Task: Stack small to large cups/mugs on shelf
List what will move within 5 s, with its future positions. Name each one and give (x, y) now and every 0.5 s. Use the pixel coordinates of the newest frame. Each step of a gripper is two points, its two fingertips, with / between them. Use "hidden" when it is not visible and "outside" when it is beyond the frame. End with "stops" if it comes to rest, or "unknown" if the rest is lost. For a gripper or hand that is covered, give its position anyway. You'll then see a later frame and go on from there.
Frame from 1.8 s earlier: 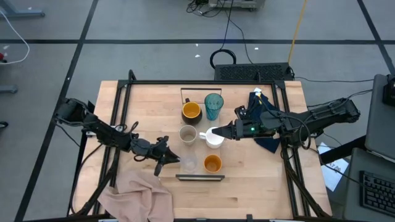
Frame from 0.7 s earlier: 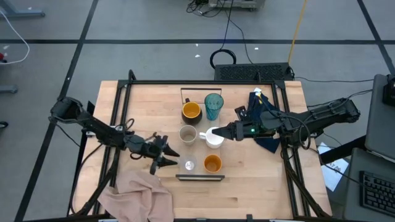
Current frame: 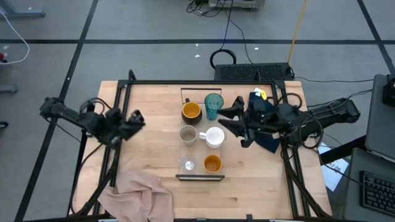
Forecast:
robot's left gripper: (148, 126)/(145, 129) (124, 130)/(123, 132) (131, 124)/(130, 127) (138, 125)/(137, 127) (151, 132)/(150, 133) (154, 134)/(154, 136) (155, 137)/(154, 139) (155, 137)/(154, 139) (155, 127)/(155, 129) (155, 119)/(155, 121) (155, 120)/(155, 121)
robot's right gripper: (218, 121)/(217, 113) (231, 127)/(230, 117) (251, 125)/(251, 116) (255, 126)/(255, 118) (250, 132)/(250, 125) (246, 138)/(246, 131) (246, 138)/(246, 131) (246, 138)/(246, 131) (245, 132)/(246, 125) (245, 125)/(247, 119) (245, 125)/(247, 119)

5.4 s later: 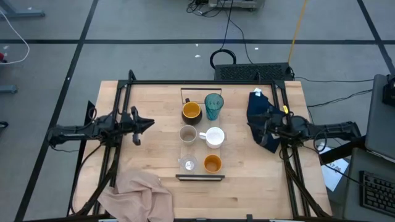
robot's left gripper: (155, 121)/(155, 123) (155, 124)/(155, 126) (155, 124)/(155, 125) (155, 124)/(155, 125) (155, 124)/(155, 125) (155, 124)/(155, 125) (155, 125)/(155, 127) (155, 134)/(154, 136) stops
robot's right gripper: (246, 125)/(247, 119) (247, 134)/(247, 127) (247, 132)/(248, 125) (247, 137)/(246, 130) stops

